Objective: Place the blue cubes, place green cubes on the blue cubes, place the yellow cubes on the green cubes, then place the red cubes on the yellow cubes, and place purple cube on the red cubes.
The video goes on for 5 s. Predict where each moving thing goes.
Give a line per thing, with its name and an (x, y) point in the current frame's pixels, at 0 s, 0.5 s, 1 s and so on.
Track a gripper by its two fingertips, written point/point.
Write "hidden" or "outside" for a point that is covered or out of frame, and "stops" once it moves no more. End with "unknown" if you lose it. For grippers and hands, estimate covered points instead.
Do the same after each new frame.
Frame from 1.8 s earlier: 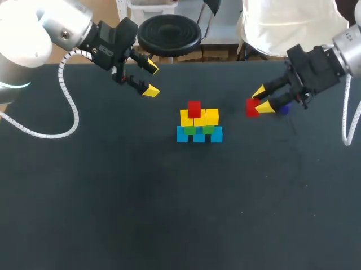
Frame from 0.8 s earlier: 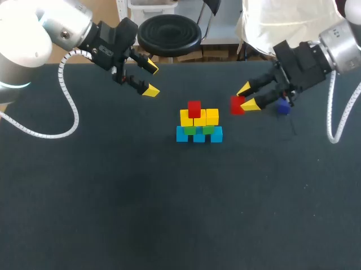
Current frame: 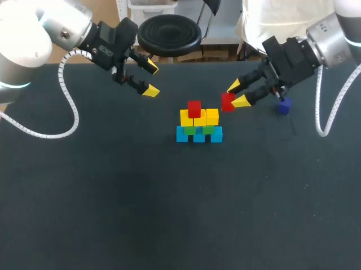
red cube: (228, 102) (224, 110) (220, 110) (217, 107) (216, 108) (215, 110) (213, 108) (211, 107) (209, 107) stops
robot's right gripper: (233, 103)/(230, 94) (228, 110)/(225, 102) (224, 111)/(221, 103) (220, 107)/(217, 100) (220, 107)/(217, 100) (219, 110)/(216, 104) (216, 107)/(214, 100) (215, 106)/(212, 99) (213, 107)/(210, 100) stops

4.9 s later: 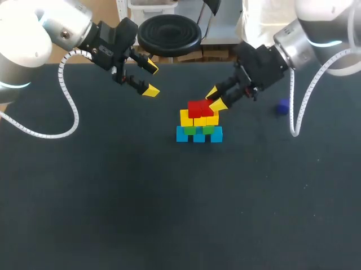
robot's right gripper: (211, 108)/(209, 101) (211, 108)/(208, 101) (211, 108)/(208, 101) (215, 112)/(207, 93) (219, 110)/(215, 98) (219, 108)/(219, 108) (217, 109)/(217, 109) (217, 108)/(217, 108) (215, 109)/(215, 108) (238, 110)/(236, 101) (265, 118)/(262, 97)

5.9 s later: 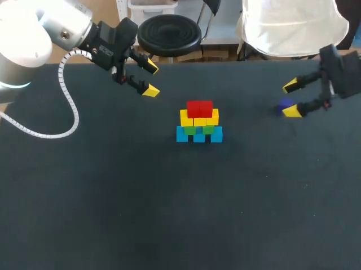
purple cube: (284, 106) (284, 106) (284, 106) (284, 106) (284, 106) (284, 106) (285, 106) (285, 101) (287, 100) (281, 109) (277, 122)
robot's right gripper: (286, 112)/(287, 91) (296, 113)/(298, 94) (295, 112)/(296, 94) (296, 112)/(296, 92) (293, 112)/(296, 93) (287, 111)/(291, 94) (285, 110)/(289, 94) (283, 107)/(285, 95) (282, 105)/(282, 99) (286, 112)/(284, 105) (276, 127)/(274, 120)

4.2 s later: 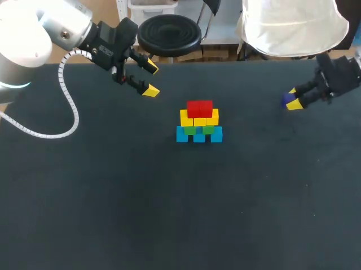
purple cube: (289, 101) (276, 115) (278, 127) (276, 130) (269, 123) (263, 125) (264, 125) (265, 125) (264, 124) stops
robot's right gripper: (288, 107)/(286, 100) (276, 119)/(275, 113) (278, 132)/(276, 126) (277, 136)/(274, 129) (269, 129)/(267, 123) (264, 129)/(262, 122) (267, 122)/(262, 103) (274, 125)/(266, 106) (272, 124)/(262, 106) (268, 126)/(258, 108) (275, 126)/(262, 107)

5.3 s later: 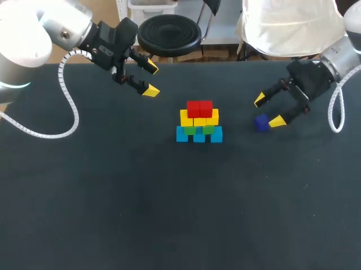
purple cube: (262, 123) (259, 121) (255, 117) stops
robot's right gripper: (270, 124)/(256, 106) (267, 124)/(253, 106) (262, 118)/(257, 112) (269, 114)/(269, 113) (273, 119)/(261, 106) (271, 115)/(252, 95) (264, 114)/(246, 93) (273, 113)/(254, 92) (274, 119)/(254, 97) (272, 124)/(250, 103) (270, 126)/(248, 107)

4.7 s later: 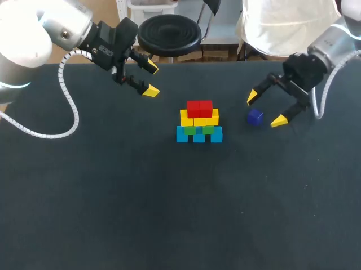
robot's right gripper: (270, 125)/(248, 104) (271, 127)/(249, 108) (270, 128)/(248, 109) (267, 127)/(247, 107) (266, 125)/(250, 110) (262, 122)/(255, 115) (262, 116)/(260, 115) (271, 110)/(259, 99) (275, 106)/(260, 95) (273, 105)/(259, 96) (274, 123)/(259, 115)

